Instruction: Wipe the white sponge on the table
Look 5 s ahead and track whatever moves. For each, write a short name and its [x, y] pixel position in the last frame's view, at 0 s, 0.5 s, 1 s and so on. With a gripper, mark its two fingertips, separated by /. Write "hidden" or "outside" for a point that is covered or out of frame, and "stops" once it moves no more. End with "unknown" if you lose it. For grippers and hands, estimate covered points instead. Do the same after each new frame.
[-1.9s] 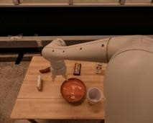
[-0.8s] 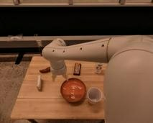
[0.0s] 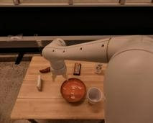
robot's right gripper: [53, 81]/[68, 79] [53, 81]/[68, 79] [53, 81]/[68, 79] [53, 81]/[68, 79] [53, 81]/[68, 79] [41, 83]/[56, 81] [27, 85]/[44, 82] [28, 84]/[42, 80] [29, 84]/[43, 80] [32, 83]/[45, 80] [33, 82]/[46, 80]

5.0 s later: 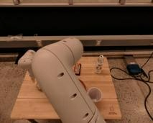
white sponge: [39, 83] hidden hidden hidden hidden hidden hidden [45, 87] [32, 96] [23, 95] [22, 92]
robot's right gripper: [33, 82]/[46, 80] [38, 81]/[44, 80] [42, 80]/[43, 80] [49, 81]/[50, 81] [51, 82]/[52, 82] [50, 82]/[51, 82] [50, 82]/[51, 82] [45, 85]/[46, 85] [30, 93]/[31, 93] [21, 93]/[22, 93] [22, 89]/[23, 88]

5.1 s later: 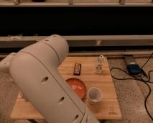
white sponge: [22, 91] hidden hidden hidden hidden [45, 89] [43, 95] [37, 97] [32, 95] [31, 90] [31, 86]
robot's right gripper: [22, 88]/[24, 87] [26, 86]/[27, 85] [30, 83]/[31, 83] [34, 82]/[35, 81] [43, 81]/[44, 81] [48, 85]/[49, 85] [41, 94]/[42, 93] [37, 96]/[38, 95] [27, 92]/[28, 92] [22, 90]/[30, 85] [23, 86]/[40, 79]

